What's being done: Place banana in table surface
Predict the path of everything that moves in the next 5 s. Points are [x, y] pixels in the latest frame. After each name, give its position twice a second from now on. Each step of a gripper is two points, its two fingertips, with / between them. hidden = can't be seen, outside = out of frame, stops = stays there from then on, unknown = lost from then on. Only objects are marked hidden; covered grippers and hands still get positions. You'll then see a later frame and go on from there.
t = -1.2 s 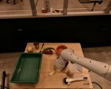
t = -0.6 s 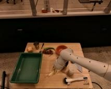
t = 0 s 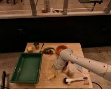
robot gripper: [49, 69]/[57, 77] [48, 67]/[58, 77] [49, 67]/[59, 77] [49, 66]/[59, 76] stops

